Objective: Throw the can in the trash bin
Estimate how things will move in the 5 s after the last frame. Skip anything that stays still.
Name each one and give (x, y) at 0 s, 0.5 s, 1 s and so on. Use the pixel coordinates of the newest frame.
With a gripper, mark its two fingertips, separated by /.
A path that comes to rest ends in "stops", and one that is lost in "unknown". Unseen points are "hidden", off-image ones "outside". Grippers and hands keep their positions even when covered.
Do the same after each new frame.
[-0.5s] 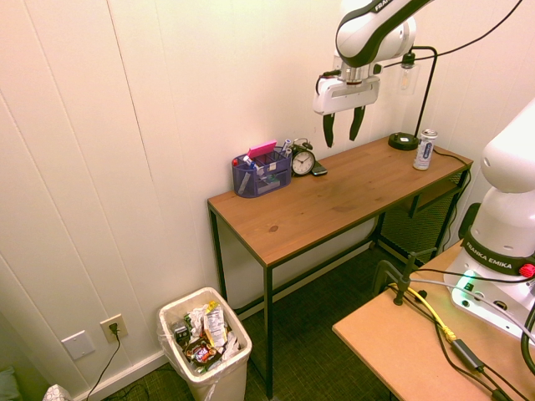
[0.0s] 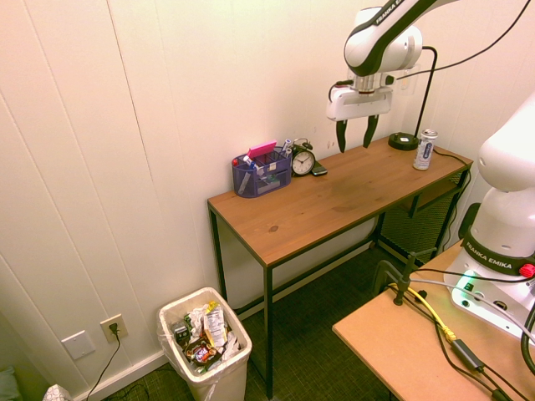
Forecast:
silver and blue drink can: (425, 150) (425, 150) (425, 150) (425, 150) (425, 150) (425, 150) (421, 149) (411, 146) (377, 131) (305, 133) (233, 147)
robot gripper: (343, 153)/(365, 148) (371, 154)/(395, 154) (400, 156)/(424, 161) (412, 149)/(436, 157) (411, 151)/(435, 158) (414, 151)/(432, 157) (413, 150)/(426, 155) (404, 146)/(416, 151) (368, 135)/(381, 138) (296, 140)/(312, 138) (224, 157)/(243, 150)

